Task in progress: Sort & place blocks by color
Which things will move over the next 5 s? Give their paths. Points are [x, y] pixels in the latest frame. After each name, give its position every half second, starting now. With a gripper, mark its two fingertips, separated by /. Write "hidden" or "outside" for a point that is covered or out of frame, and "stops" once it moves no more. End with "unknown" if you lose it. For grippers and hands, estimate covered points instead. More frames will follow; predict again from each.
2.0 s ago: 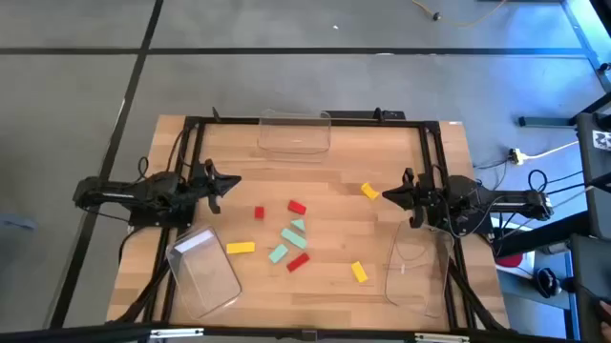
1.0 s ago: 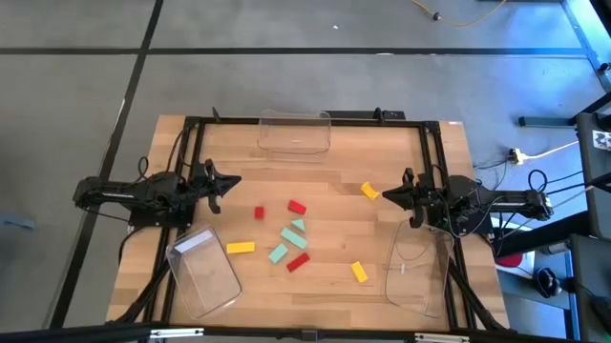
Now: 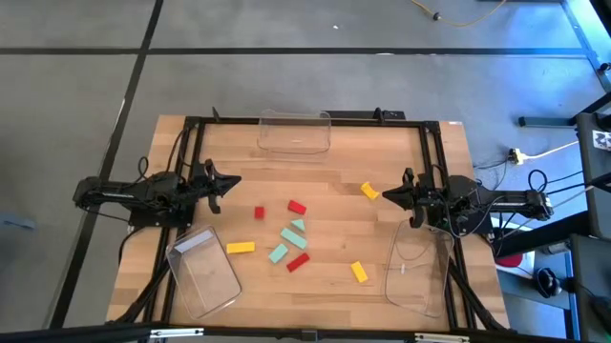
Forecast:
yellow arch block: [369, 191] [369, 191] [369, 191] [369, 191] [368, 191] [367, 191] [362, 192] [365, 190] [349, 183] [316, 176] [313, 173]
robot's right gripper: [383, 195]/[382, 194] [384, 191]/[384, 190] [420, 147]/[419, 146] [379, 159]/[383, 156] [380, 198]/[391, 190] [372, 198]/[383, 189] [370, 202]/[379, 192] [375, 199]/[380, 194] [349, 197]/[353, 192] [309, 184]/[309, 178] [309, 186]/[309, 179]

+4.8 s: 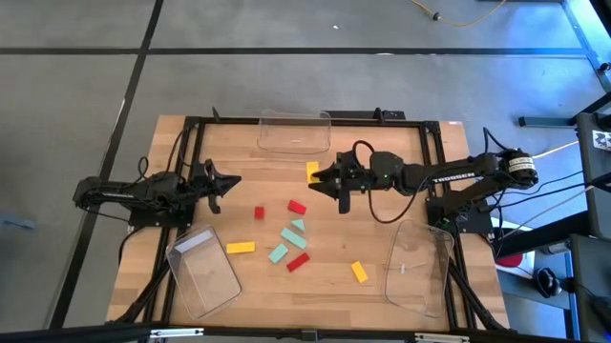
yellow arch block: [313, 172] [313, 173] [313, 175] [312, 174] [310, 173] [302, 169] [291, 164] [275, 172] [255, 199] [234, 226] hidden
robot's left gripper: [241, 179]/[241, 179] [240, 177]/[240, 177] [237, 165]/[236, 166] [270, 159]/[271, 170] [304, 167]/[305, 180] [312, 167]/[313, 179] [309, 168]/[310, 174] [269, 146]/[270, 154] [267, 147]/[268, 155] [247, 214]/[246, 222] [208, 261]/[205, 269]
robot's right gripper: [309, 185]/[309, 178] [309, 186]/[309, 180] [309, 187]/[309, 180] [309, 188]/[309, 182] [306, 185]/[306, 178] [306, 186]/[306, 179] [308, 190]/[307, 178] [337, 178]/[338, 163] [344, 168]/[346, 152] stops

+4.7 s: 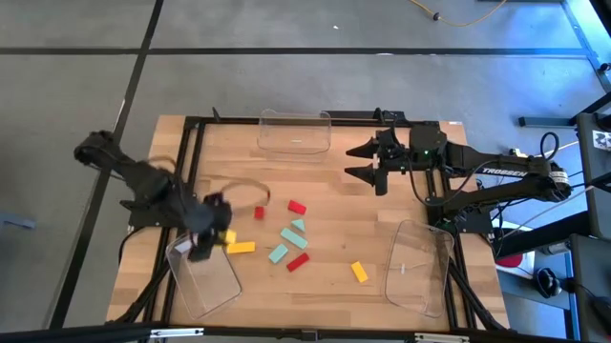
yellow arch block: [226, 236] hidden hidden hidden [202, 280] stops
red rectangular block: [297, 207] [297, 207] [297, 207] [297, 207] [297, 207] [297, 207] [297, 207] [297, 208] [297, 204] [297, 182] [284, 173]
robot's left gripper: [227, 238]/[225, 247] [202, 267]/[199, 275] [202, 266]/[198, 273] [204, 261]/[197, 270] [202, 257]/[195, 269] [283, 172]/[283, 186] [294, 195]/[294, 206] [295, 202]/[290, 216] [294, 202]/[290, 214] [293, 185]/[293, 191] [279, 169]/[281, 175]
robot's right gripper: [345, 170]/[346, 154] [344, 169]/[347, 153] [344, 169]/[347, 153] [345, 169]/[348, 154] [345, 169]/[347, 153] [345, 174]/[346, 159] [345, 175]/[346, 159] [346, 176]/[346, 160] [345, 174]/[347, 159] [346, 176]/[347, 160] [324, 178]/[327, 169]

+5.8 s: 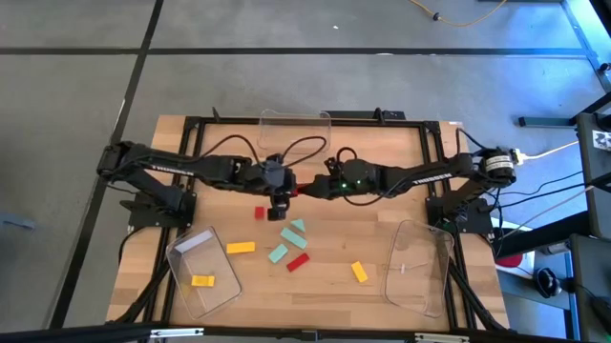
red rectangular block: [297, 190] [297, 190] [314, 181] [329, 181] [344, 181] [396, 241] hidden hidden hidden [407, 277] [407, 277]
robot's left gripper: [296, 187]/[296, 195] [295, 186]/[296, 194] [287, 166]/[290, 184] [279, 163]/[281, 181] [271, 152]/[273, 170] [270, 149]/[273, 166] [270, 149]/[273, 166] [268, 144]/[273, 161] [268, 144]/[273, 162] [269, 146]/[273, 163] [270, 152]/[274, 168]
robot's right gripper: [297, 190]/[303, 191] [300, 189]/[301, 190] [315, 180]/[316, 179] [343, 167]/[344, 165] [345, 173]/[344, 171] [405, 246]/[405, 244] [411, 277]/[412, 276] [406, 277]/[409, 272] [413, 278]/[417, 269] [412, 282]/[416, 269] [373, 256]/[373, 246]

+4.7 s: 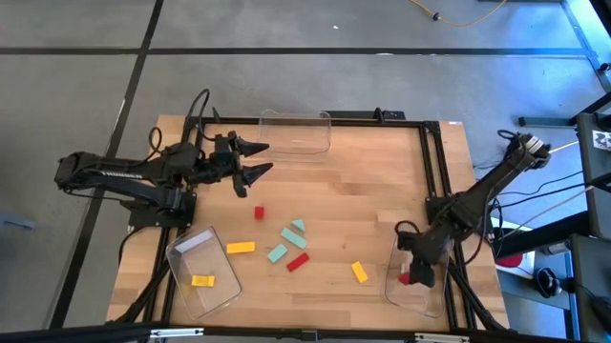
small red cylinder block: [259, 212] [259, 212] [259, 212] hidden hidden hidden [275, 186] [287, 184] [307, 182] [307, 174] [307, 184]
robot's left gripper: [269, 146]/[273, 163] [269, 159]/[274, 175] [248, 188]/[261, 196] [250, 207]/[266, 212] [251, 210]/[268, 212] [253, 211]/[263, 213] [268, 186]/[273, 190] [297, 188]/[297, 193] [312, 181]/[312, 182] [312, 178]/[313, 179] [312, 184]/[312, 184]
robot's right gripper: [409, 283]/[410, 271] [355, 230]/[358, 218] [344, 205]/[348, 192] [345, 202]/[350, 189] [345, 202]/[350, 189] [345, 202]/[350, 189] [343, 203]/[347, 191] [332, 208]/[334, 190] [317, 196]/[321, 178] [303, 186]/[309, 168] [299, 195]/[303, 176]

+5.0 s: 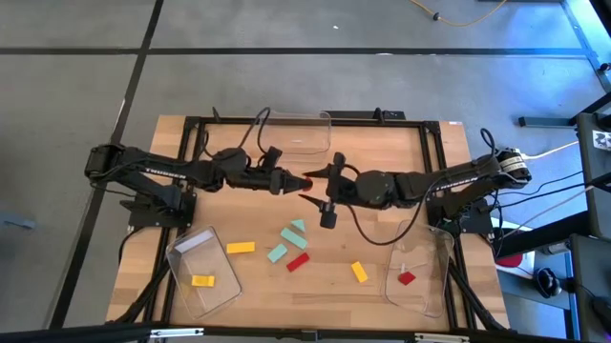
small red cylinder block: [307, 184] [307, 184] [313, 181] [343, 177] [377, 195] [395, 226] hidden hidden hidden [415, 264] [415, 264]
robot's left gripper: [312, 184]/[312, 184] [312, 182]/[312, 182] [312, 175]/[311, 177] [295, 146]/[295, 151] [281, 157]/[284, 164] [283, 163]/[284, 169] [280, 152]/[282, 158] [279, 150]/[282, 156] [280, 152]/[282, 158] stops
robot's right gripper: [299, 195]/[303, 176] [300, 192]/[303, 178] [302, 189]/[305, 175] [332, 178]/[335, 165] [373, 200]/[375, 188] [398, 246]/[399, 236] [408, 266]/[415, 259] [409, 264]/[421, 256] [414, 267]/[424, 252] [368, 243]/[369, 223] [333, 265]/[326, 246]

